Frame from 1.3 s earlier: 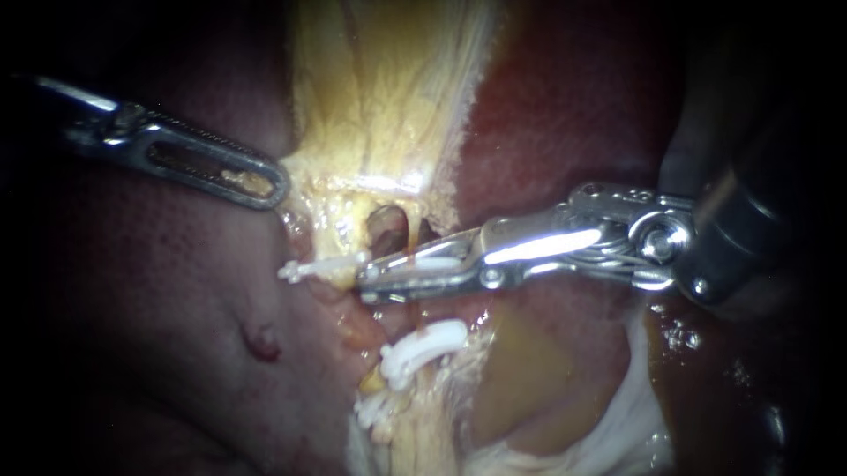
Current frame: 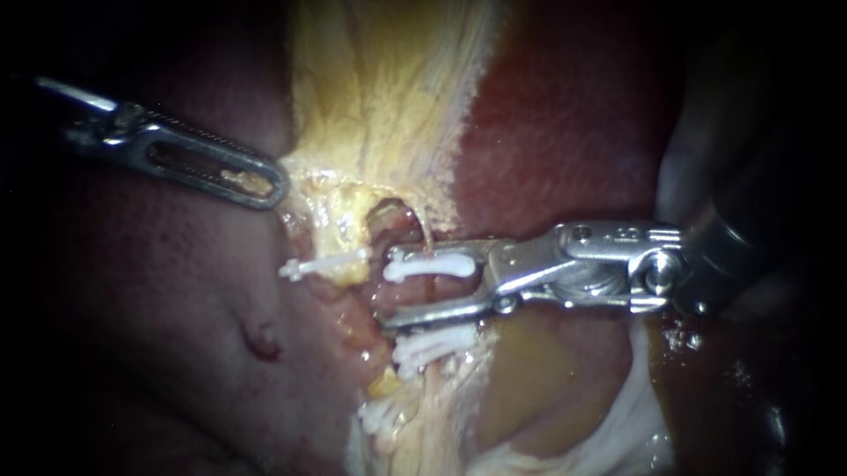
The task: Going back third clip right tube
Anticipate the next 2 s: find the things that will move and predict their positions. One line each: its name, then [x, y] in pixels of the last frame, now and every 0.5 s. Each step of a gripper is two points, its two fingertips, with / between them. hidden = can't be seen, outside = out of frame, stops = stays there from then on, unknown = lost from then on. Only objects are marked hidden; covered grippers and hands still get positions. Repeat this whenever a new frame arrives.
yellow gallbladder: [381, 116] [381, 116] [381, 116] [384, 117] [401, 122]
left gripper: [285, 185]/[281, 196] [285, 185]/[281, 196] [285, 185]/[281, 196] [290, 186]/[286, 197] [315, 193]/[311, 205]
right gripper: [389, 251]/[383, 323] [422, 244]/[417, 319] [455, 236]/[452, 315] [489, 229]/[488, 311] [525, 225]/[527, 307]

